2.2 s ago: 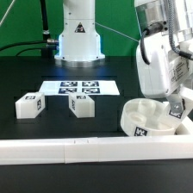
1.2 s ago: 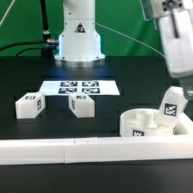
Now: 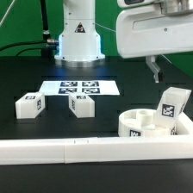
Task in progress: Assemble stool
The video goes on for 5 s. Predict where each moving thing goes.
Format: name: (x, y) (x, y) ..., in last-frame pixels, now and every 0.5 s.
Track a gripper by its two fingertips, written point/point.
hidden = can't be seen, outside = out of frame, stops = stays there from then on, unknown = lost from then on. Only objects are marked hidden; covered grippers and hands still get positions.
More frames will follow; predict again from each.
round white stool seat: (147, 126) (148, 126) (149, 126) (149, 126) (150, 126) (152, 126) (152, 125) (151, 125) (152, 125) (152, 125) (153, 127)
white tagged stool leg: (171, 110) (172, 110) (174, 110) (174, 110) (172, 112) (170, 115) (161, 117) (145, 116) (137, 113) (128, 110) (129, 107)
gripper: (165, 82)/outside (162, 87)/outside (169, 96)/(189, 88) (171, 106)/(182, 98) (171, 104)/(181, 100) (162, 110)/(181, 107) (153, 113)/(175, 112) (135, 109)/(156, 112) (125, 105)/(138, 111) (122, 102)/(129, 109) (127, 96)/(123, 103)

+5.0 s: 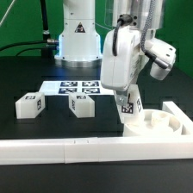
gripper: (127, 96)/(123, 103) (127, 95)/(122, 103) (130, 96)/(125, 102) (133, 93)/(127, 102) (130, 76)/(126, 83) (125, 76)/(123, 82) (85, 72)/(93, 71) (71, 71)/(91, 71) (47, 71)/(76, 69) (48, 76)/(83, 74) (54, 83)/(90, 80)

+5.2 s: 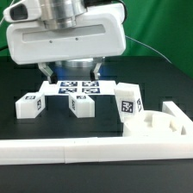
white tagged stool leg: (129, 106) (129, 106) (129, 106) (132, 101) (132, 100) (130, 104) (129, 106) stops
white tagged stool leg: (81, 104) (81, 104) (81, 104) (81, 104) (81, 104) (81, 104) (81, 104) (80, 104) (77, 103) stops
gripper: (56, 83)/(90, 80) (51, 85)/(83, 84) (54, 89)/(84, 90) (61, 97)/(91, 100) (66, 104)/(96, 107) (66, 104)/(95, 108) (69, 104)/(95, 108) (66, 102)/(92, 106) (62, 99)/(86, 103) (64, 99)/(77, 102) (64, 99)/(76, 101)

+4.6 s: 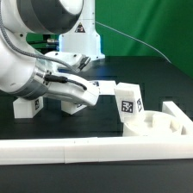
white tagged stool leg: (76, 102) (76, 102) (76, 102) (79, 71) (92, 56) (115, 41) (133, 42) (151, 44) (161, 50) (157, 63) (169, 83)
gripper: (64, 99)/(76, 101) (64, 99)/(76, 101) (64, 99)/(76, 101) (68, 65)/(81, 65) (71, 64)/(85, 64) (96, 37)/(114, 35) (110, 29)/(130, 29) (145, 30)/(166, 30) (150, 39)/(170, 43) (147, 47)/(167, 50) (168, 70)/(186, 72)

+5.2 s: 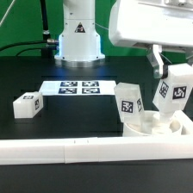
white tagged stool leg: (174, 92) (173, 99) (171, 103) (171, 102) (168, 102) (165, 103) (162, 100) (163, 100) (166, 105) (167, 111) (168, 112)
gripper: (166, 77)/(185, 78) (164, 87)/(181, 88) (163, 88)/(182, 89) (163, 88)/(181, 89) (159, 88)/(178, 89) (156, 88)/(176, 89) (150, 83)/(170, 84) (153, 85)/(172, 86) (156, 93)/(174, 94) (159, 98)/(177, 100) (152, 99)/(182, 101)

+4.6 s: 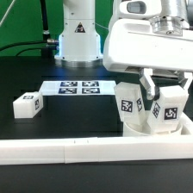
gripper: (159, 98)/(177, 100) (150, 99)/(184, 102) (148, 99)/(185, 102) (157, 67)/outside (141, 70)/(182, 66) (149, 73)/(187, 71) (161, 82)/outside (165, 87)/(182, 80) (176, 92)/(176, 84) (184, 108)/(174, 94) (178, 113)/(170, 102)

